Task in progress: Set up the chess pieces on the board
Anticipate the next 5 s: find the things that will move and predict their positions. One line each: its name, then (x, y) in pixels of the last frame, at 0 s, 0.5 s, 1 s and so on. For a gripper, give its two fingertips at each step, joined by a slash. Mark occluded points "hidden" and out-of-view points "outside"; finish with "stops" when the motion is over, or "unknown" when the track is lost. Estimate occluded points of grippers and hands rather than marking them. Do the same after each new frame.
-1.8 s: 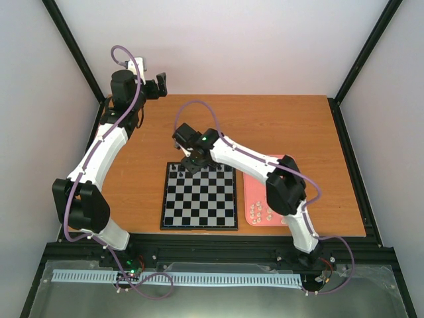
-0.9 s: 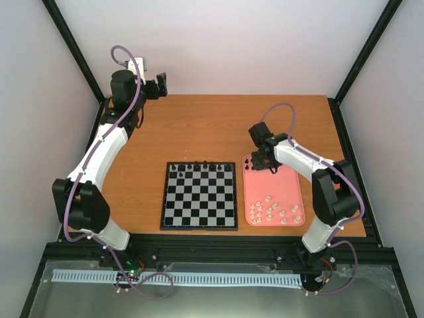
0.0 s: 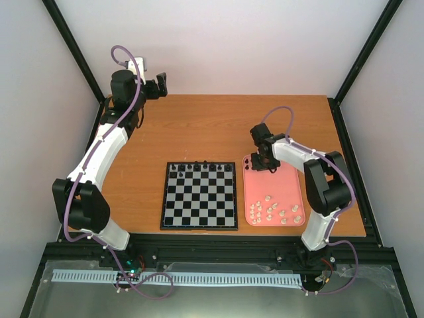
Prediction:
robot's right gripper: (259, 167)/(267, 166) (259, 168)/(265, 167) (260, 167)/(263, 167) (241, 157)/(244, 156) (203, 166)/(206, 165) (190, 171)/(193, 169) (188, 174)/(190, 172) stops

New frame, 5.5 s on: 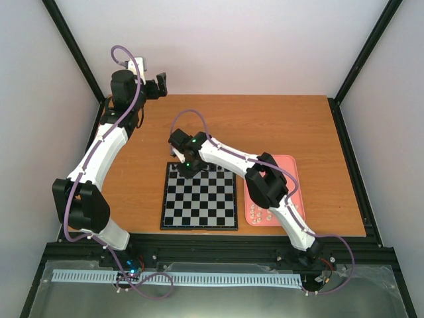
robot's right gripper: (186, 176)/(191, 172) (189, 171)/(195, 165) (224, 159)/(236, 153) (251, 155)/(266, 152) (256, 156)/(267, 155) (256, 159)/(266, 158) (257, 160)/(265, 159) (259, 160)/(263, 159) (259, 155)/(262, 155) (219, 157)/(222, 155) (197, 171)/(200, 169)

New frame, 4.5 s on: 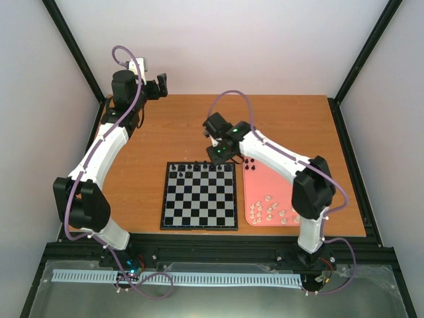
robot's right gripper: (216, 157)/(220, 156) (197, 171)/(200, 169) (194, 173)/(197, 171) (195, 175)/(198, 173) (195, 175)/(198, 173) (195, 175)/(198, 173) (193, 175)/(198, 171) (194, 173)/(200, 168) (210, 161)/(222, 154) (247, 162)/(260, 159) (249, 164)/(261, 162)

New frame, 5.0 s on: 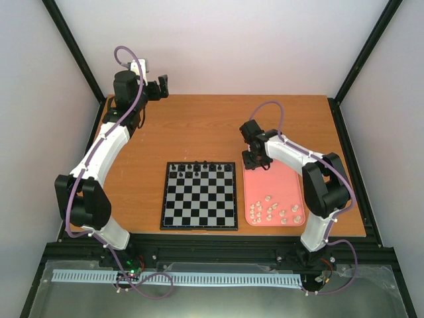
robot's right gripper: (249, 164)/(261, 162) (250, 167)/(260, 165) (250, 169)/(258, 167) (252, 168)/(256, 167) (255, 163)/(258, 163) (221, 160)/(224, 159) (208, 174)/(211, 173) (203, 172)/(205, 171) stops

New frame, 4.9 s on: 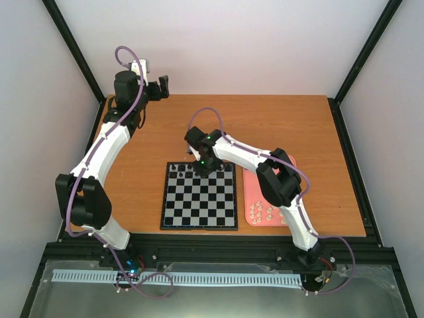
robot's right gripper: (202, 174)/(206, 172) (202, 176)/(206, 173) (202, 175)/(206, 172) (203, 174)/(208, 170) (204, 171)/(214, 164) (234, 161)/(249, 155) (241, 165)/(252, 161) (242, 168)/(251, 165) (245, 169)/(252, 167) (246, 170)/(249, 169) (245, 163)/(248, 162)

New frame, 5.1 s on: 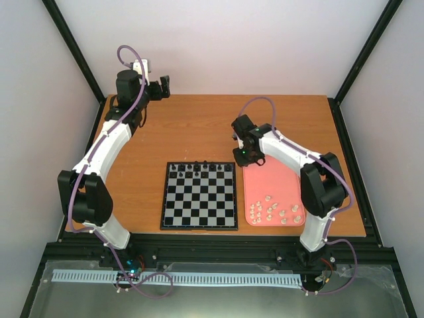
robot's right gripper: (242, 162)/(246, 161) (216, 169)/(219, 167) (213, 175)/(216, 173) (210, 175)/(213, 173) (209, 175)/(213, 173) (210, 175)/(213, 173) (210, 176)/(214, 174) (209, 177)/(215, 173) (211, 176)/(217, 172) stops

